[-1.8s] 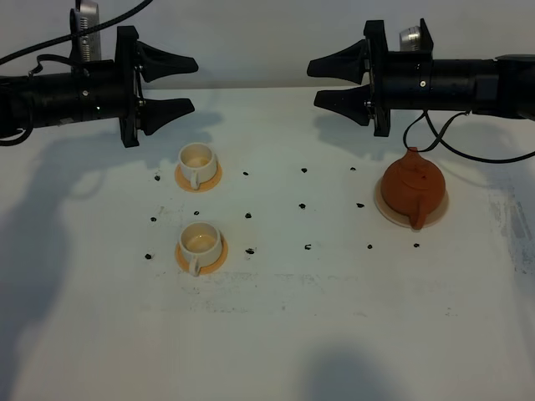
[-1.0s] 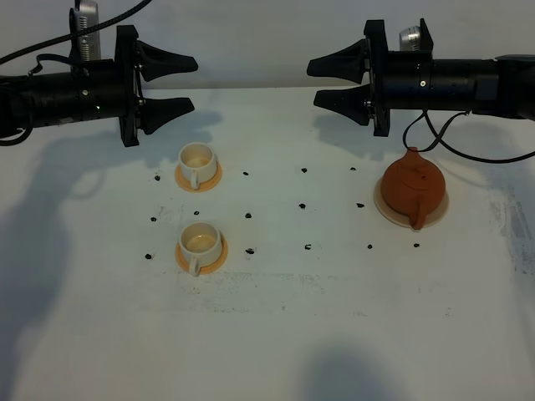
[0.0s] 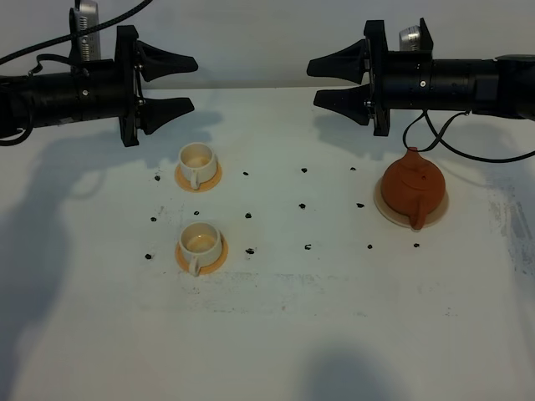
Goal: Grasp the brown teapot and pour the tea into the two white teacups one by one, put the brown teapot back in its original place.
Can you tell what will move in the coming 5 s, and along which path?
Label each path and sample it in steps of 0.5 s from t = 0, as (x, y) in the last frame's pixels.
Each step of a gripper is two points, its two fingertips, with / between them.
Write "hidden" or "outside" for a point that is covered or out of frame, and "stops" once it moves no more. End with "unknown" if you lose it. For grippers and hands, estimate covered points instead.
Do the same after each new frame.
left gripper: (197, 65)/(194, 106) (199, 69)/(193, 103) (201, 74)/(192, 100) (184, 74)/(175, 88) (115, 68)/(108, 70) (42, 63)/(35, 66) outside outside outside outside outside
right gripper: (308, 69)/(314, 100) (312, 77)/(322, 103) (316, 84)/(331, 105) (337, 86)/(358, 98) (378, 78)/(404, 84) (397, 77)/(423, 82) (379, 89)/(405, 94) (372, 96)/(399, 101) stops

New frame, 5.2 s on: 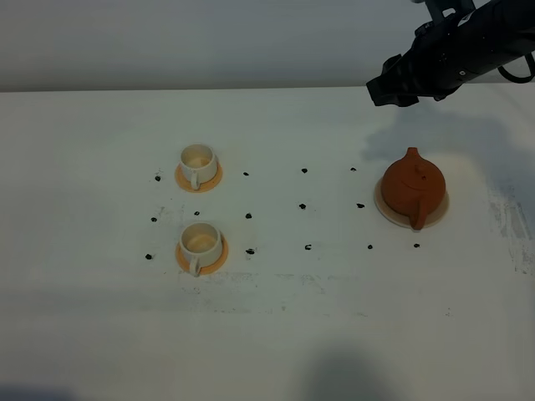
right gripper: (374, 99)/(400, 104) (427, 61)/(451, 65) (436, 118)/(454, 120) (412, 187)/(431, 187) (402, 208)/(425, 207) (411, 206)/(433, 206) (412, 209)/(433, 208) (412, 211)/(431, 210) (411, 213)/(429, 212) (414, 214)/(425, 213) (417, 214)/(426, 212)

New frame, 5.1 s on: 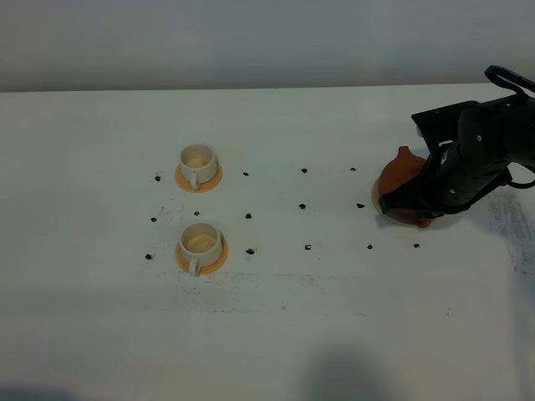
brown teapot: (410, 185) (406, 170) (401, 155) (314, 167) (283, 186) (261, 150) (257, 142) (254, 140) (249, 140) (244, 140) (239, 141)
right gripper: (418, 214)/(426, 212) (416, 200)/(425, 198) (415, 187)/(423, 185) (338, 193)/(345, 188) (312, 205)/(318, 200) (287, 166)/(292, 160) (283, 155)/(288, 149) (281, 153)/(286, 147) (277, 151)/(282, 145) (272, 150)/(277, 143) (269, 149)/(273, 143)

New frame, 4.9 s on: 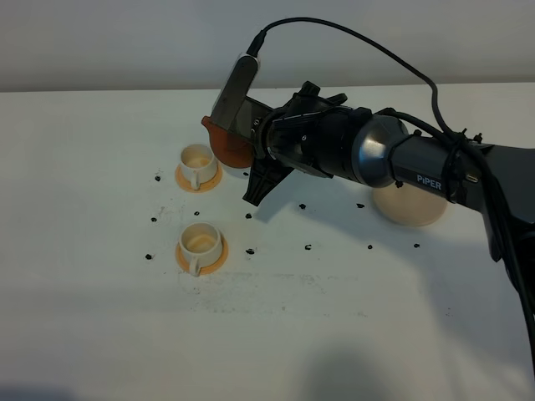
right gripper: (268, 149)/(273, 142) (272, 153)/(275, 146) (274, 152)/(277, 146) (275, 145)/(277, 139) (275, 140)/(277, 134) (275, 139)/(276, 133) (270, 141)/(271, 135) (271, 137)/(272, 131) (271, 133)/(271, 126) (270, 130)/(270, 124) (267, 131)/(267, 124)

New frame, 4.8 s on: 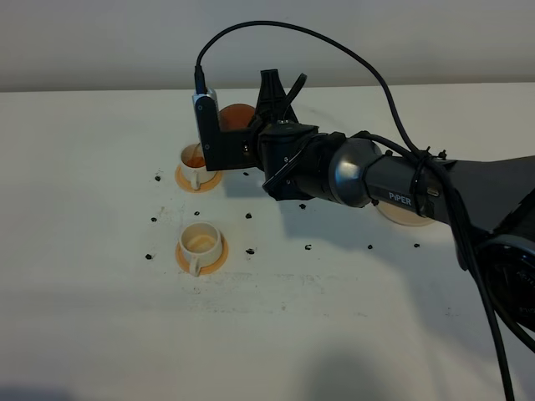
brown teapot: (238, 135) (235, 136) (237, 135) (239, 134) (241, 133) (241, 131) (241, 130) (241, 128) (242, 130) (244, 129) (246, 120)
right gripper: (268, 130)/(268, 124) (265, 131)/(265, 124) (267, 130)/(267, 124) (269, 128)/(269, 122) (270, 127)/(270, 120) (270, 125)/(270, 118) (269, 123)/(269, 116) (269, 122)/(269, 115) (270, 124)/(270, 117) (274, 126)/(275, 119) (279, 123)/(281, 116)

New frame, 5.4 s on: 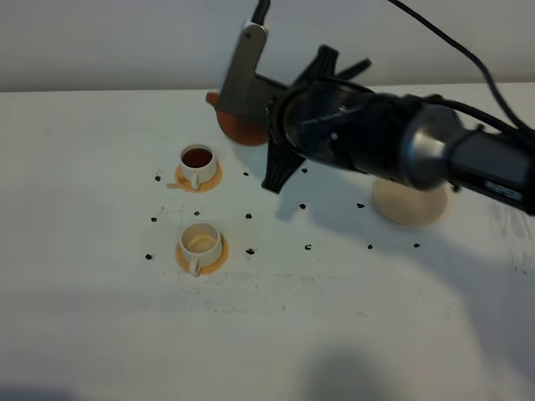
brown teapot: (248, 114) (251, 157) (255, 201) (255, 223) (251, 210) (250, 211) (248, 221) (250, 218) (253, 215) (250, 213) (247, 211)
right gripper: (283, 121)/(287, 114) (287, 164)/(290, 156) (291, 206)/(292, 198) (292, 226)/(292, 218) (288, 212)/(288, 204) (285, 212)/(285, 203) (282, 219)/(281, 211) (284, 215)/(282, 207) (285, 211)/(284, 203) (282, 208)/(280, 200) (278, 206)/(277, 197)

